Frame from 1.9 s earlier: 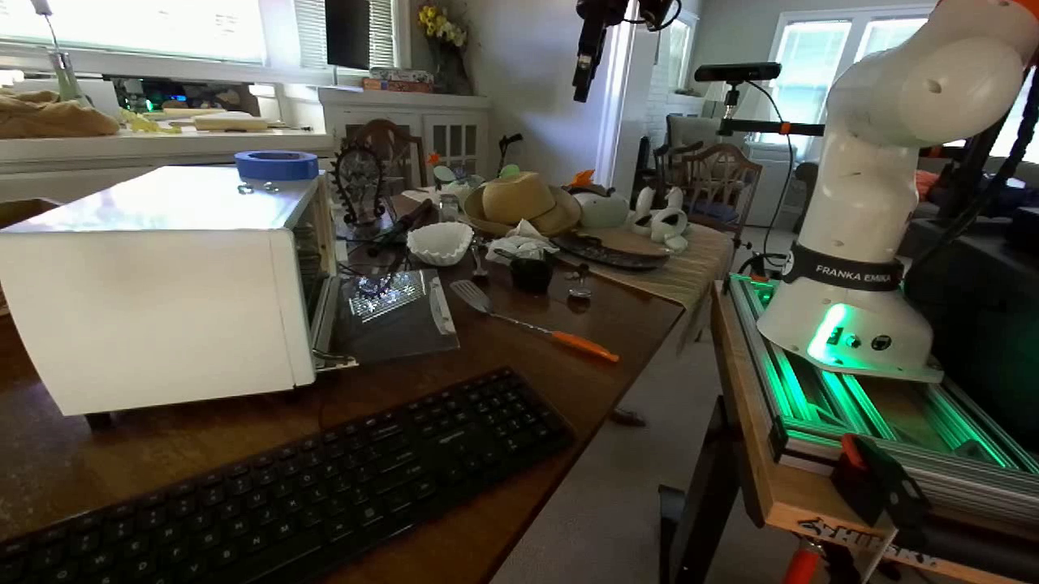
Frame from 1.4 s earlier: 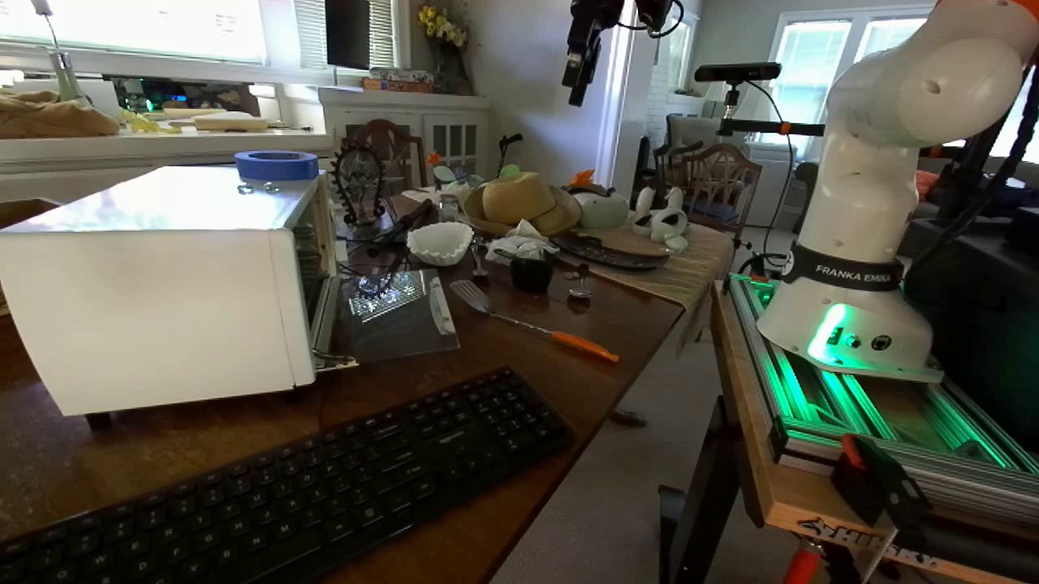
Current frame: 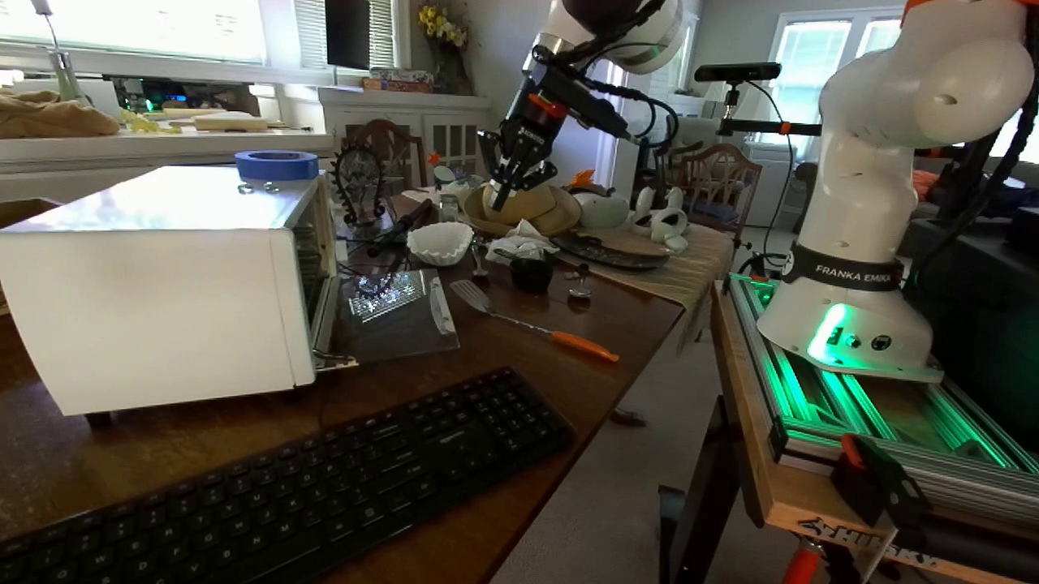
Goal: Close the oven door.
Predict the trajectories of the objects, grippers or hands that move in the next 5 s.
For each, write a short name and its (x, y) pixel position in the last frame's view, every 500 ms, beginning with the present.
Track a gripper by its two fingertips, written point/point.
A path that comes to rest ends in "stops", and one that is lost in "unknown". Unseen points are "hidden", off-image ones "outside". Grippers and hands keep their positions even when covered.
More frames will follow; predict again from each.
glass toaster oven door: (393, 313) (393, 313) (393, 313) (393, 313) (393, 313) (393, 313) (393, 313) (393, 313) (393, 313) (391, 310) (376, 286)
gripper: (494, 210)/(494, 210) (494, 212)/(494, 211) (499, 236)/(499, 236) (493, 260)/(493, 260) (475, 290)/(475, 290) (474, 289)/(473, 289) (458, 291)/(457, 291) (457, 307)/(456, 306) (449, 306)/(448, 306) (446, 302)/(445, 302) (425, 255)/(424, 254)

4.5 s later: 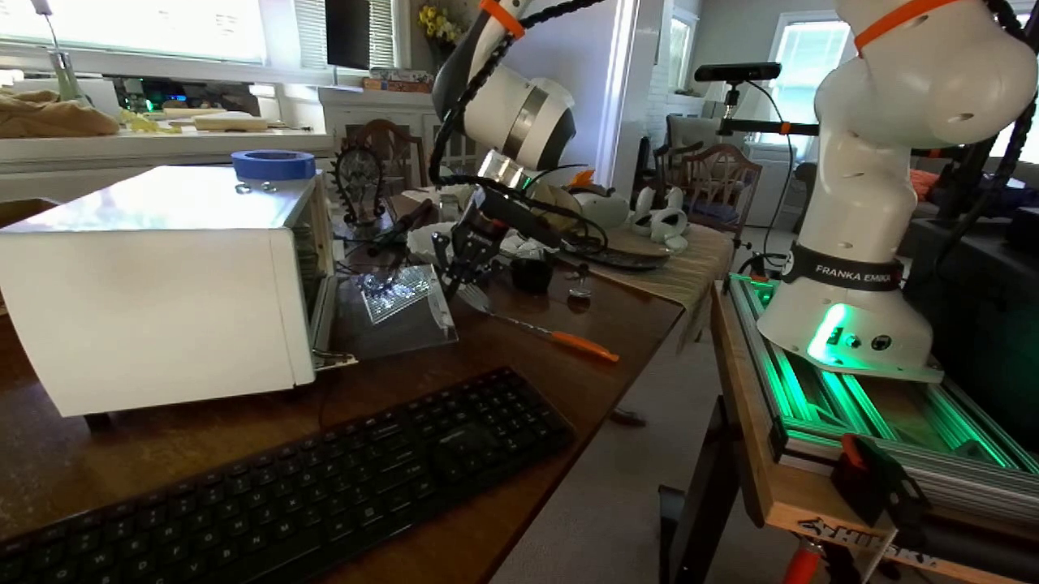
glass toaster oven door: (391, 310) (375, 284) (379, 294) (385, 306) (388, 311) (388, 311) (388, 311) (388, 311) (388, 311) (388, 309) (377, 288)
gripper: (445, 301)/(445, 300) (423, 251)/(423, 251) (400, 216)/(400, 216) (413, 238)/(413, 238) (444, 266)/(444, 266) (464, 274)/(464, 274) (453, 271)/(453, 271) (438, 277)/(438, 277) (430, 286)/(429, 286) (428, 284)/(428, 284) (412, 253)/(412, 253)

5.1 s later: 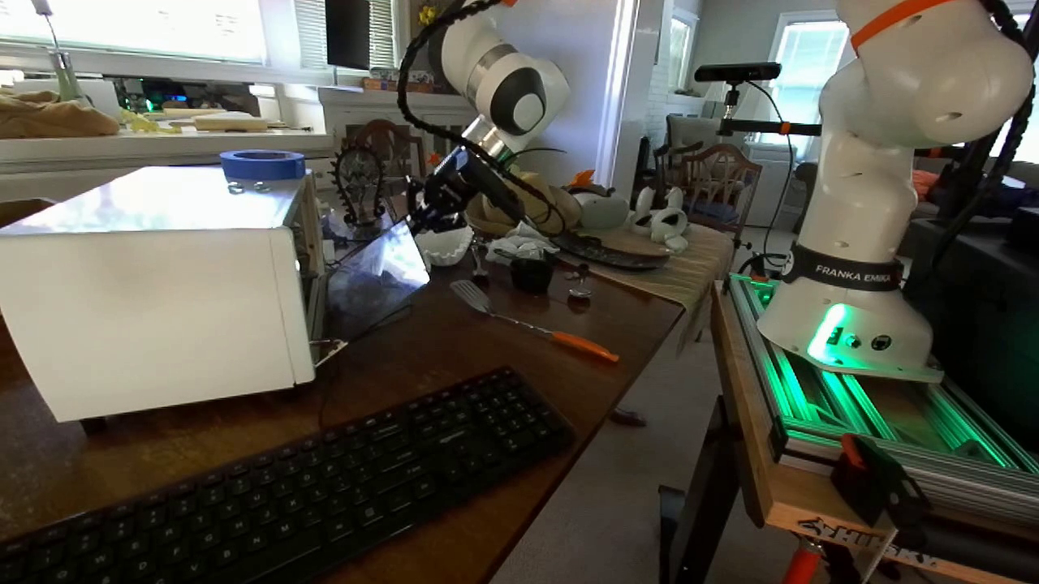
glass toaster oven door: (373, 282) (355, 270) stops
gripper: (405, 241)/(404, 240) (382, 205)/(382, 205) (373, 193)/(373, 192) (376, 199)/(376, 199) (369, 192)/(369, 192) (363, 195)/(362, 195) (351, 179)/(350, 179) (385, 184)/(385, 183) (431, 190)/(431, 190) (447, 195)/(447, 195) (425, 185)/(424, 185)

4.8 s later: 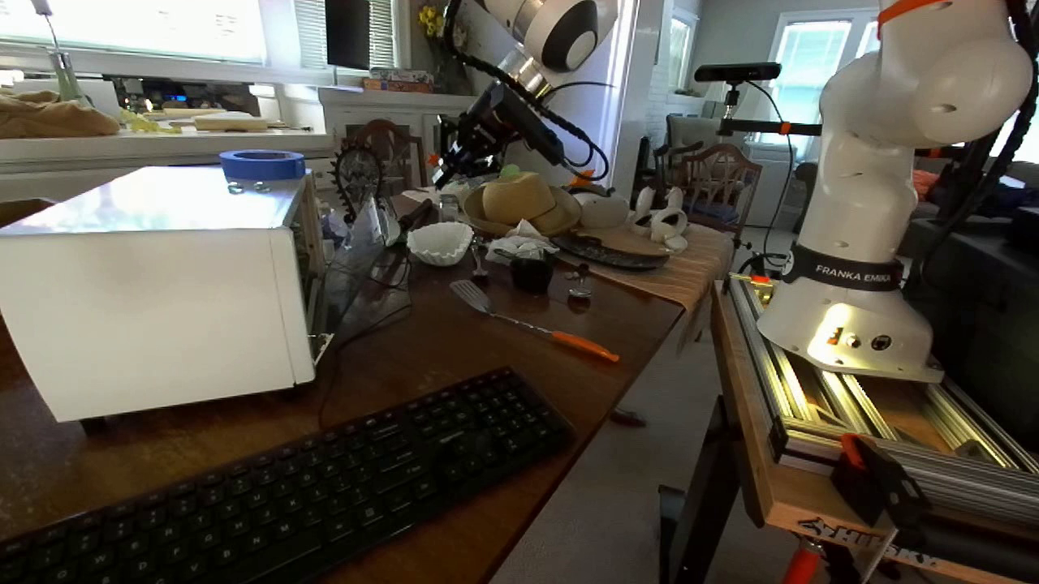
glass toaster oven door: (352, 268) (352, 268) (352, 268) (350, 267) (340, 265) (330, 263) (322, 263) (315, 264) stops
gripper: (436, 185)/(435, 185) (415, 197)/(415, 197) (396, 205)/(396, 205) (376, 205)/(376, 205) (362, 203)/(362, 203) (346, 198)/(346, 197) (329, 194)/(329, 194) (317, 198)/(317, 198) stops

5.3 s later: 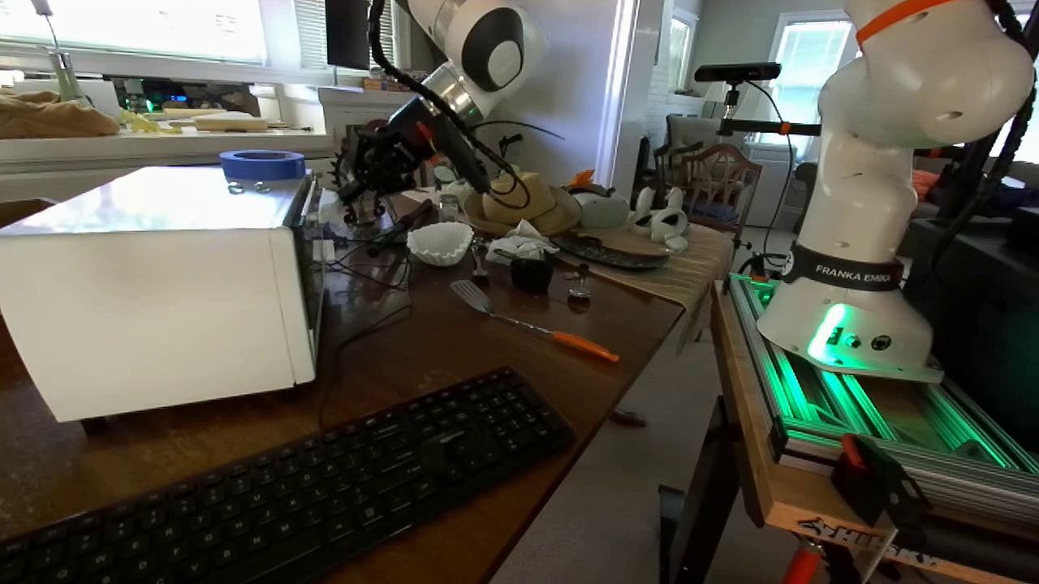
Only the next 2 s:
gripper: (343, 200)/(342, 200) (400, 191)/(400, 191) (426, 180)/(420, 177) (464, 113)/(438, 83) (501, 44)/outside

